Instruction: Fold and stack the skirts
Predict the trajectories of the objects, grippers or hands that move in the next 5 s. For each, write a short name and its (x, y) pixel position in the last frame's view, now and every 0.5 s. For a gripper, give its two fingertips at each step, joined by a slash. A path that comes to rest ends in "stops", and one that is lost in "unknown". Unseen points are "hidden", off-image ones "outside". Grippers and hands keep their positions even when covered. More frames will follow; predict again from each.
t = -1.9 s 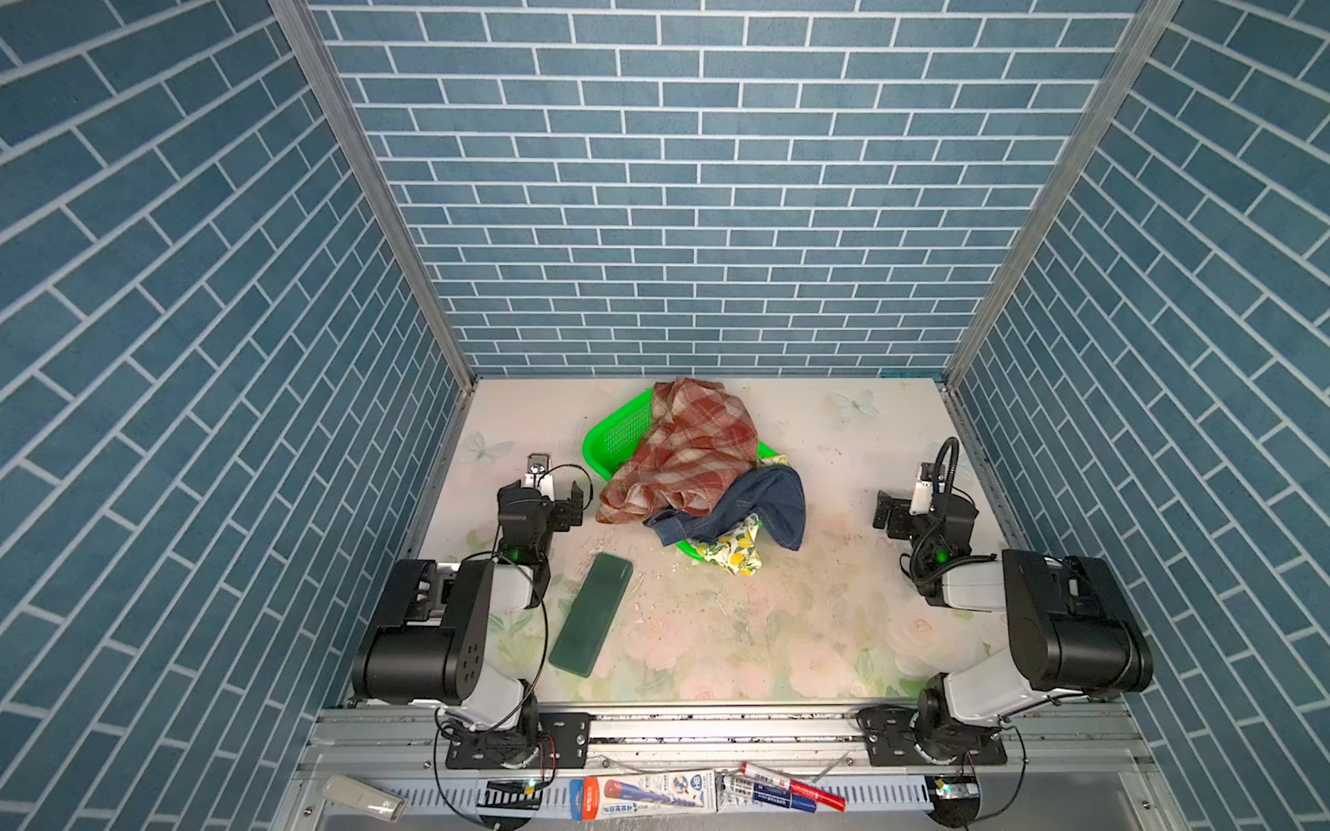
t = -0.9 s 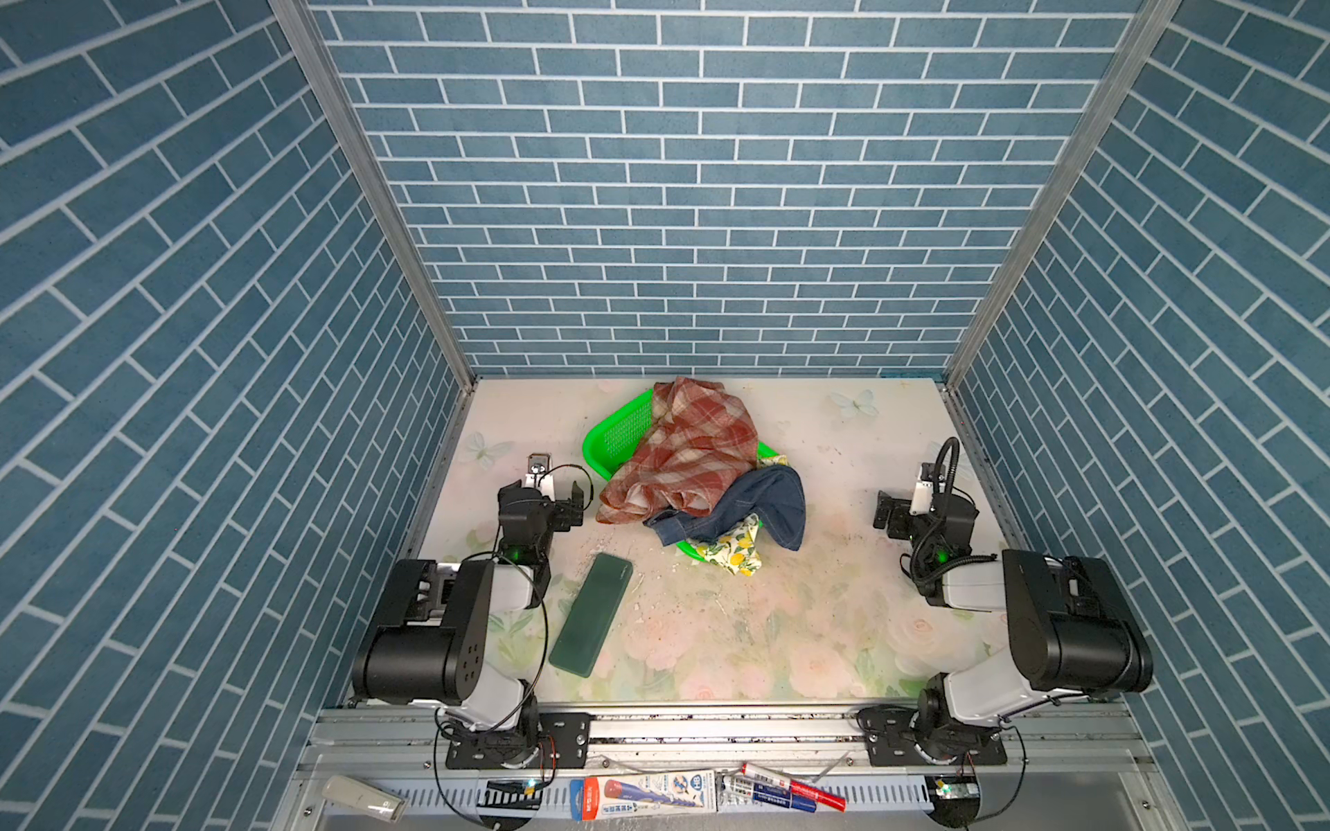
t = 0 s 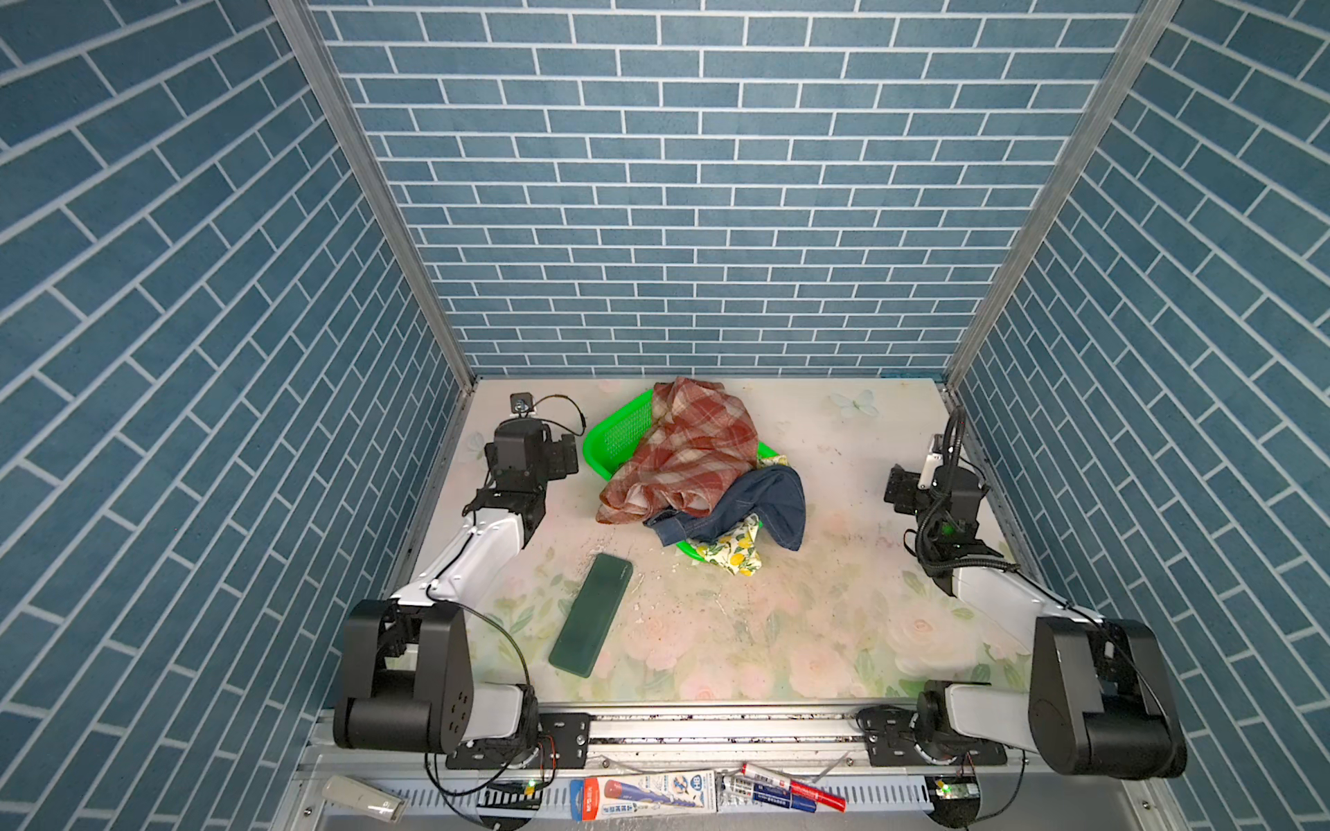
red plaid skirt: (684, 451) (684, 451) (684, 451) (711, 443) (739, 435) (759, 428) (773, 420) (826, 414) (911, 422) (935, 425) (932, 428)
green plastic basket: (682, 467) (682, 467) (682, 467) (711, 460) (740, 452) (758, 446) (769, 441) (815, 438) (895, 447) (917, 450) (920, 451)
dark blue denim skirt: (738, 503) (738, 503) (738, 503) (765, 497) (793, 491) (807, 484) (812, 478) (844, 476) (901, 483) (919, 484) (922, 484)
yellow floral skirt: (731, 540) (731, 540) (731, 540) (763, 533) (794, 526) (810, 521) (817, 517) (844, 515) (893, 520) (909, 520) (910, 519)
left gripper: (574, 438)/(574, 465) (583, 442)/(586, 475) (594, 463)/(601, 488) (607, 445)/(613, 469) (619, 427)/(625, 450) (620, 424)/(626, 447) (614, 432)/(619, 455) (611, 436)/(615, 459) stops
right gripper: (891, 470)/(885, 499) (802, 442)/(808, 475) (761, 463)/(773, 490) (748, 464)/(761, 489) (736, 465)/(749, 489) (726, 465)/(738, 487) (718, 465)/(729, 485) (746, 453)/(754, 473) (813, 438)/(815, 459) (835, 433)/(839, 455) (849, 429)/(852, 455)

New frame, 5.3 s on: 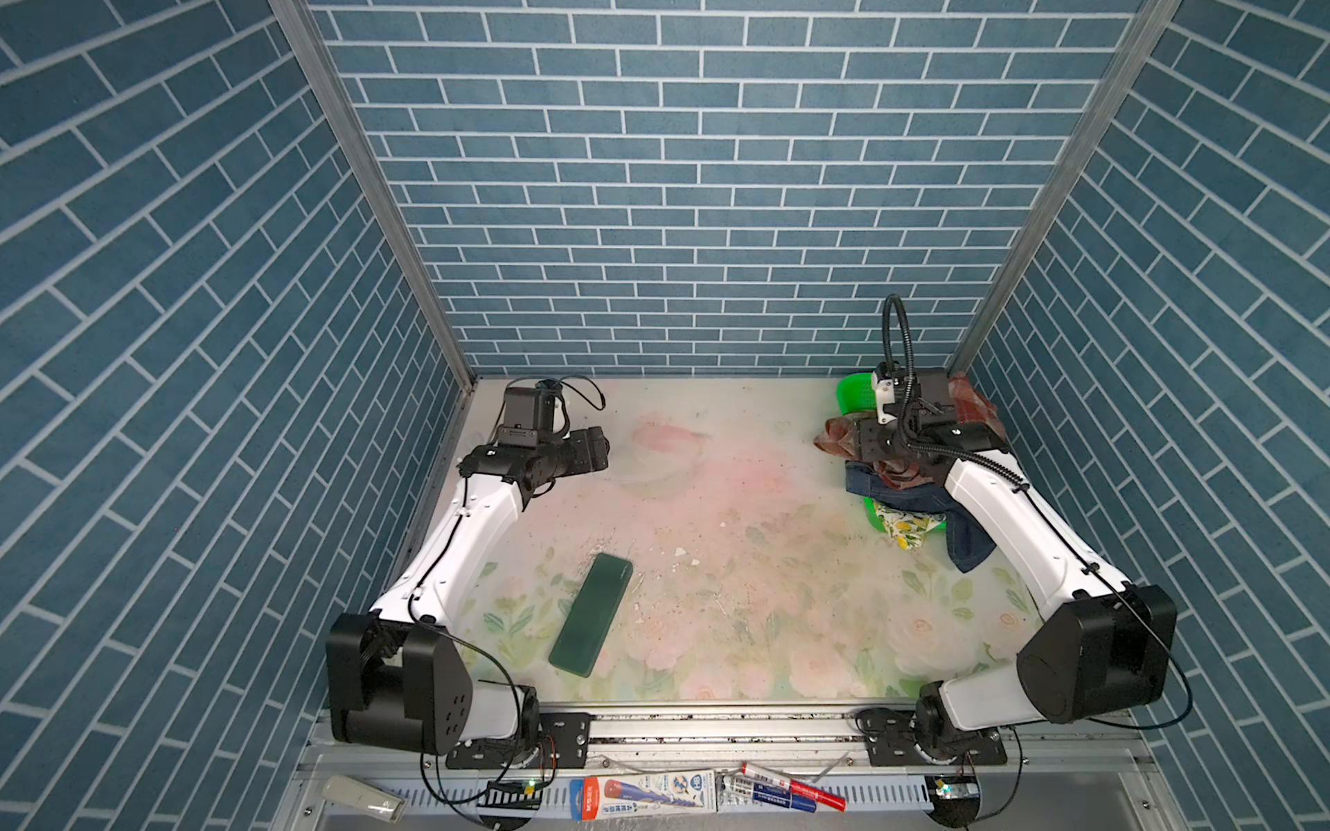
red plaid skirt: (929, 430) (929, 430) (894, 399) (775, 378) (714, 456) (728, 486) stops
left gripper: (605, 434)/(607, 463) (605, 436)/(607, 465) (603, 434)/(605, 464) (567, 428)/(573, 457) (544, 424)/(553, 451) (641, 460)/(636, 489) (706, 503)/(694, 528) (673, 493)/(668, 516) (640, 484)/(642, 505) (638, 470)/(640, 490) (637, 455)/(637, 476)
right gripper: (858, 426)/(860, 455) (850, 436)/(854, 449) (860, 357)/(862, 368) (797, 307)/(800, 319) (759, 388)/(768, 414) (814, 422)/(816, 455) (852, 449)/(852, 480) (791, 470)/(796, 495) (729, 490)/(740, 511) (757, 462)/(764, 484) (784, 434)/(788, 457)

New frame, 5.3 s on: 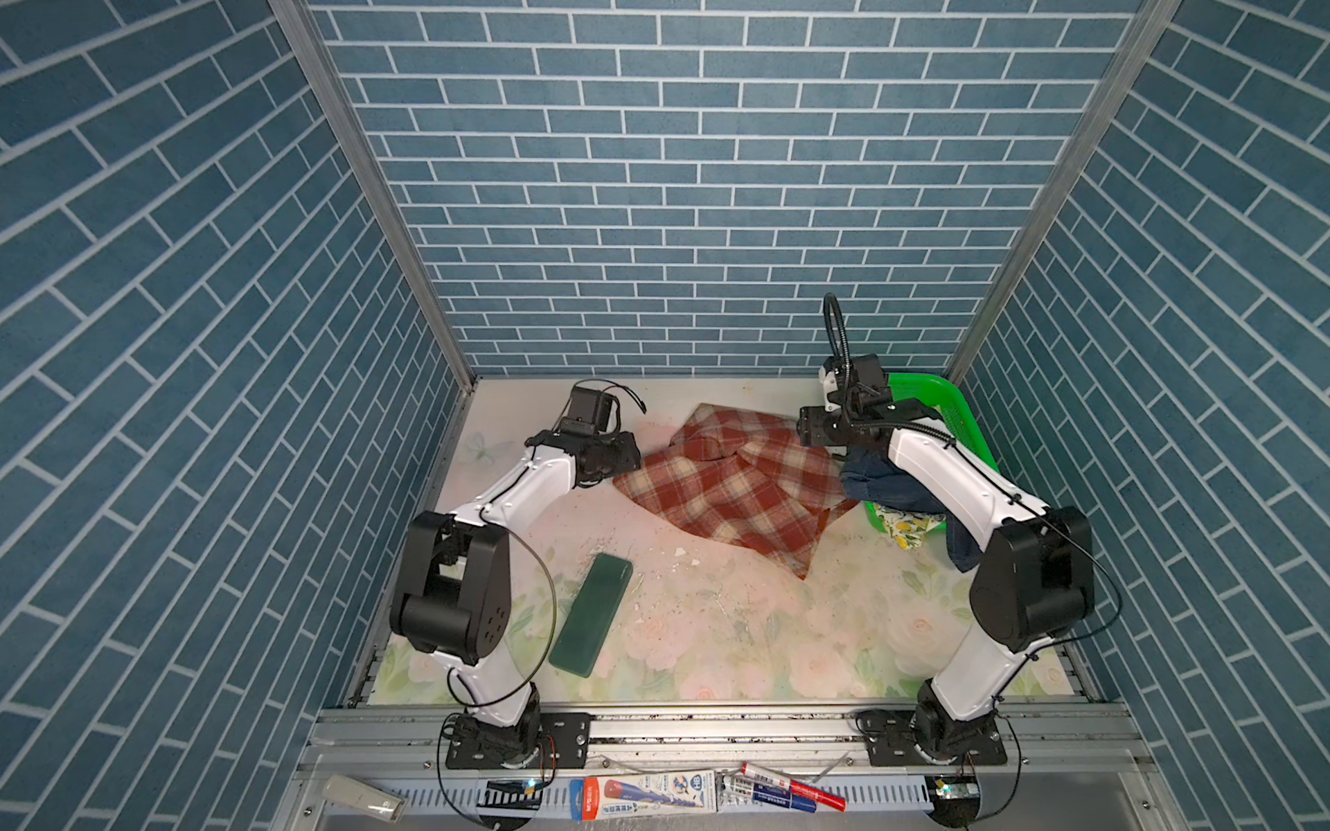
red plaid skirt: (740, 482) (740, 482) (740, 482) (740, 475) (739, 454) (727, 459) (727, 459) (727, 459) (727, 459) (727, 459) (744, 451)
left gripper: (636, 447)/(636, 467) (634, 469)/(634, 487) (636, 471)/(636, 487) (638, 448)/(638, 460) (631, 415)/(631, 425) (627, 424)/(628, 442) (621, 438)/(617, 462) (617, 449)/(609, 480) (613, 470)/(607, 503) (624, 478)/(619, 490) (619, 399)/(617, 407)
right gripper: (800, 418)/(802, 440) (770, 495)/(783, 521) (758, 548)/(775, 574) (766, 545)/(779, 564) (793, 494)/(799, 506) (790, 476)/(794, 488) (788, 477)/(793, 489) (788, 478)/(792, 490) (788, 478)/(792, 490) (788, 478)/(792, 490) (802, 463)/(806, 476)

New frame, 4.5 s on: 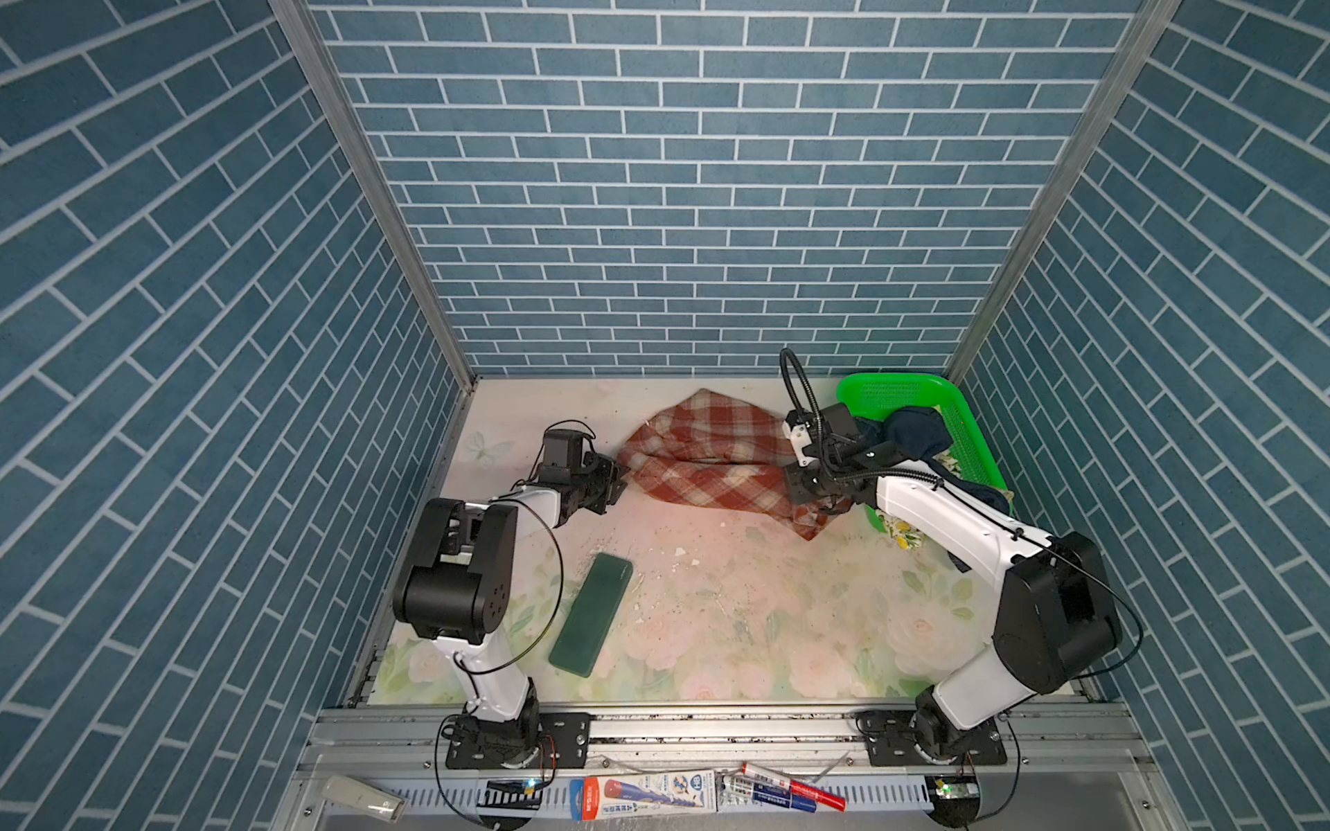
red plaid skirt: (727, 459) (744, 451) (696, 413) (692, 374) (698, 426) (688, 462) (684, 479) stops
left gripper: (624, 478)/(619, 490) (619, 399)/(617, 407) (582, 343)/(580, 351) (582, 299)/(580, 307) (584, 428)/(582, 436) (588, 468)/(586, 476) (585, 505)/(581, 516) (583, 533)/(578, 543) (580, 536)/(577, 544) (573, 536)/(571, 544) (573, 505)/(571, 513)
right gripper: (788, 478)/(792, 490) (802, 463)/(806, 476) (823, 364)/(825, 376) (800, 289)/(802, 301) (788, 451)/(794, 461) (774, 507)/(780, 518) (765, 535)/(771, 545) (763, 539)/(769, 550) (766, 538)/(773, 548) (774, 538)/(780, 548) (775, 506)/(780, 516)

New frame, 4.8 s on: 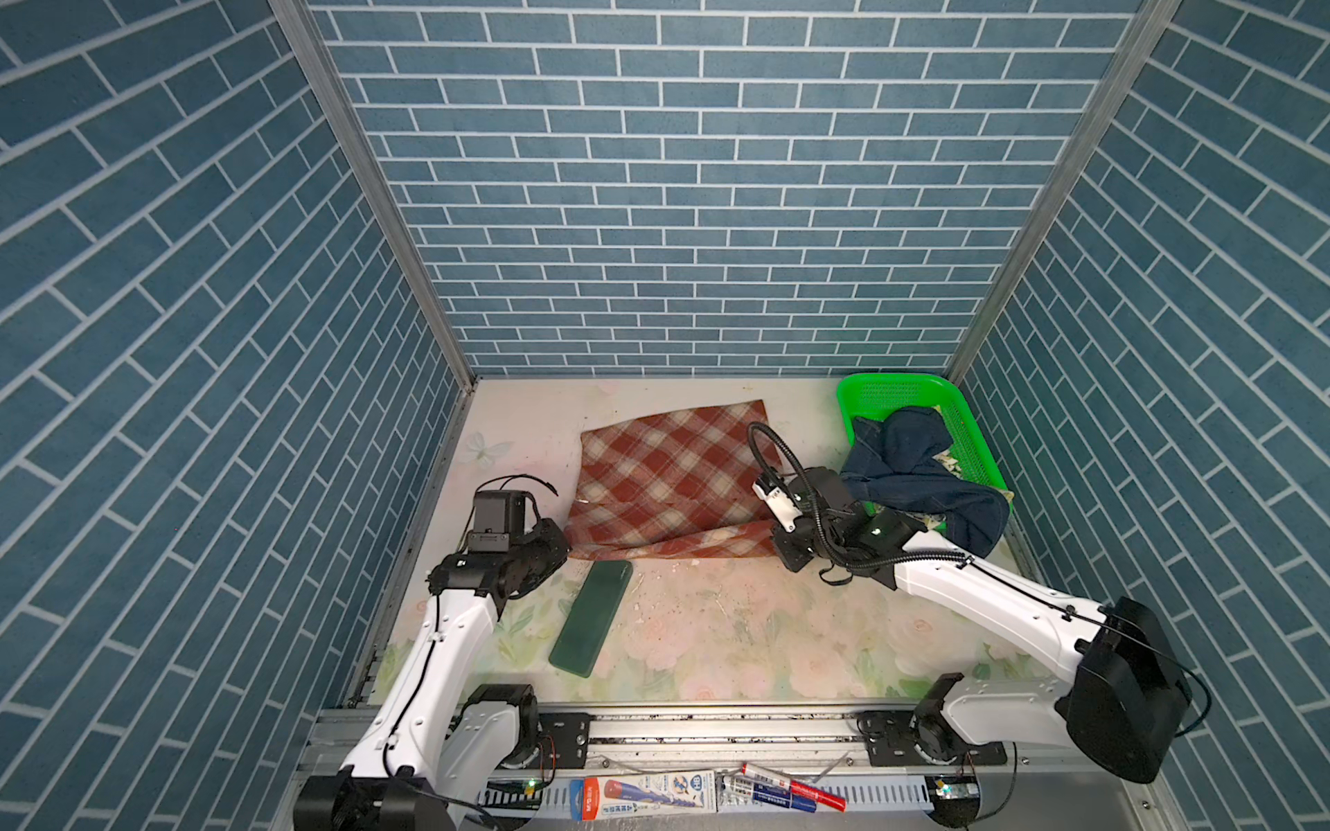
red plaid skirt: (675, 484) (682, 472) (682, 457) (682, 457) (682, 457) (706, 446) (727, 436) stops
left gripper: (569, 542)/(567, 551) (578, 449)/(576, 457) (588, 395)/(596, 415) (596, 434)/(601, 451) (605, 470)/(601, 486) (650, 490)/(643, 503) (702, 512)/(694, 522) (724, 526)/(717, 546) (697, 515)/(691, 537) (695, 509)/(685, 531) (709, 510)/(699, 525)
right gripper: (777, 540)/(784, 551) (771, 455)/(775, 465) (748, 395)/(756, 418) (771, 426)/(773, 451) (761, 455)/(763, 474) (769, 404)/(768, 425) (788, 366)/(785, 390) (786, 406)/(783, 433) (756, 452)/(757, 479) (756, 472)/(758, 501) (779, 468)/(780, 499)

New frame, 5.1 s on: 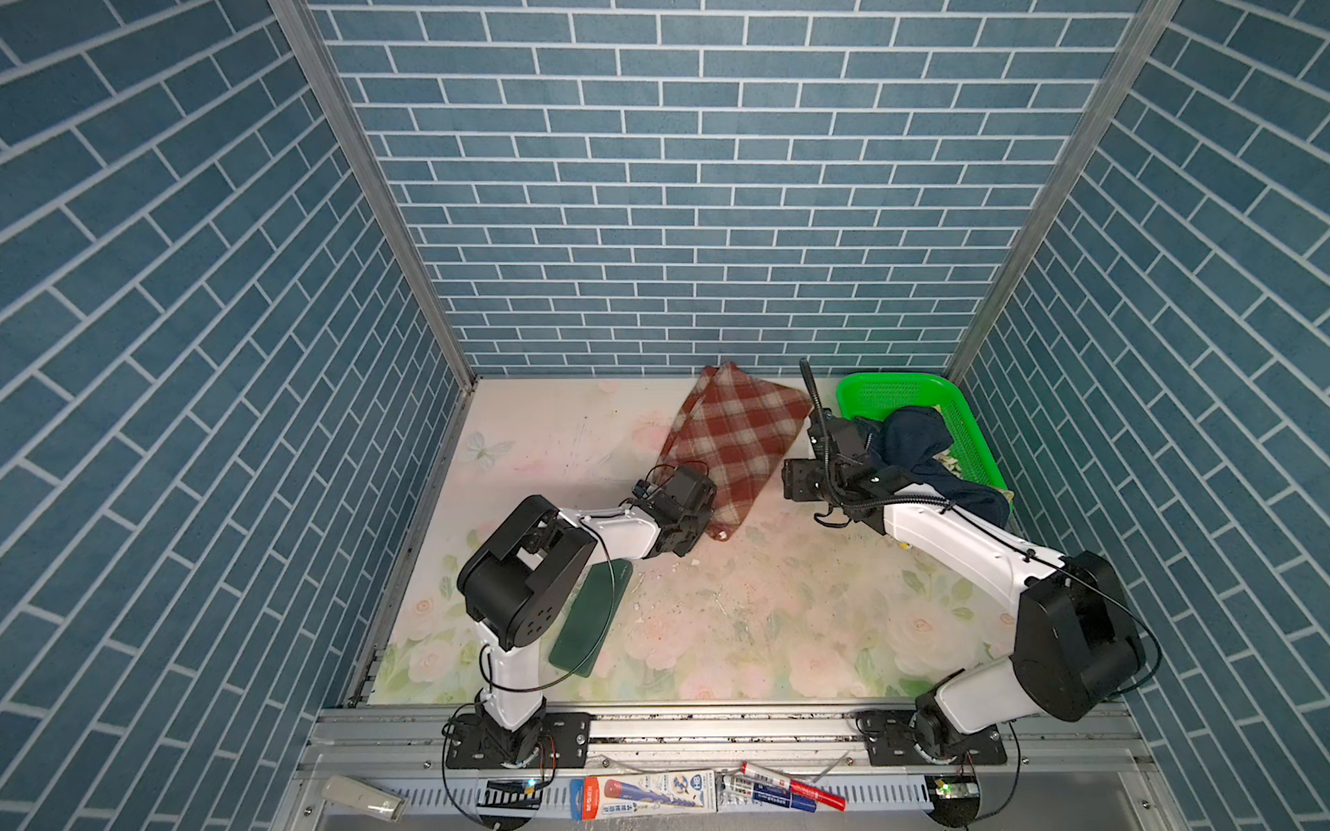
red plaid skirt: (731, 443) (711, 438) (679, 445) (644, 455) (651, 464) (659, 473) stops
left gripper: (711, 509)/(702, 521) (655, 468)/(649, 479) (603, 445)/(601, 455) (566, 446)/(564, 457) (569, 445)/(566, 457) (571, 444)/(569, 457) (572, 441)/(571, 456) (566, 433)/(567, 450) stops
right gripper: (785, 465)/(785, 497) (784, 465)/(784, 497) (765, 457)/(765, 483) (743, 434)/(741, 458) (749, 453)/(747, 476) (756, 473)/(754, 493) (759, 483)/(757, 501) (753, 456)/(752, 473) (746, 430)/(746, 445) (743, 426)/(743, 439) (738, 417)/(738, 429)

